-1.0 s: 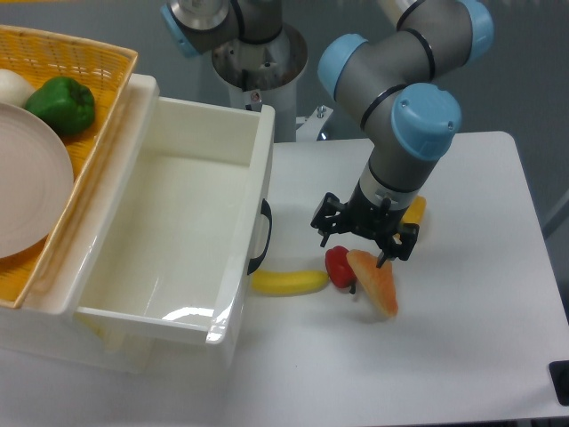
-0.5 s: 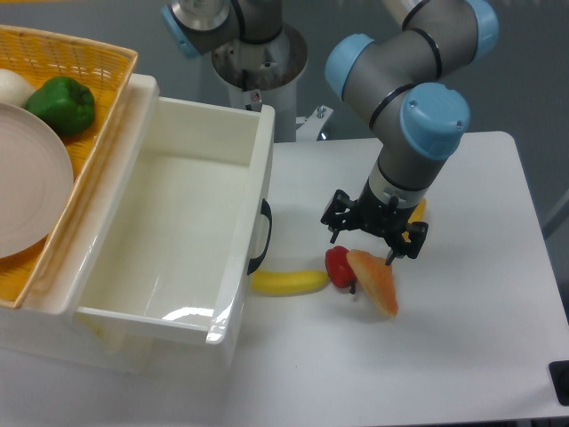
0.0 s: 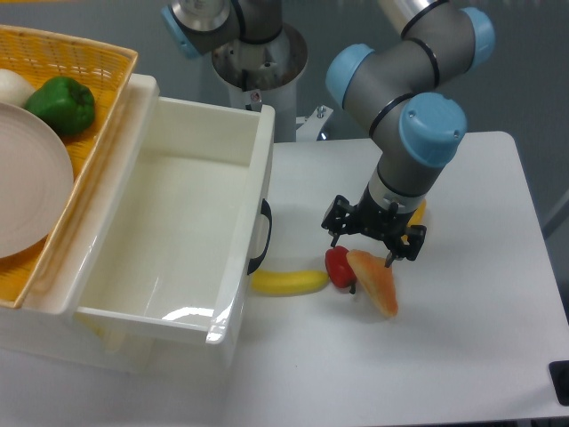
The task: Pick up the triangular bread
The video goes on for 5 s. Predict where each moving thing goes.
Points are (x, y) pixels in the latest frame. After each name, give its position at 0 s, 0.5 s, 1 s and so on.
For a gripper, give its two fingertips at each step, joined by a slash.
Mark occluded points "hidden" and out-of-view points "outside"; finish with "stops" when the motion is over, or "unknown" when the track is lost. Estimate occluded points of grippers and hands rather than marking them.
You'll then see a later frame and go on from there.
triangular bread: (375, 281) (375, 281) (375, 281) (375, 281) (375, 281) (375, 281) (375, 282) (378, 287) (382, 292) (384, 287) (380, 270)
gripper: (376, 263)/(327, 243) (376, 268)/(328, 250) (383, 268)/(336, 256) (381, 270)/(334, 261) (380, 273)/(334, 263) (379, 275)/(333, 265) (378, 276)/(338, 267) (369, 276)/(350, 272) (371, 279)/(363, 278) (376, 276)/(369, 274) (373, 252)/(365, 248)

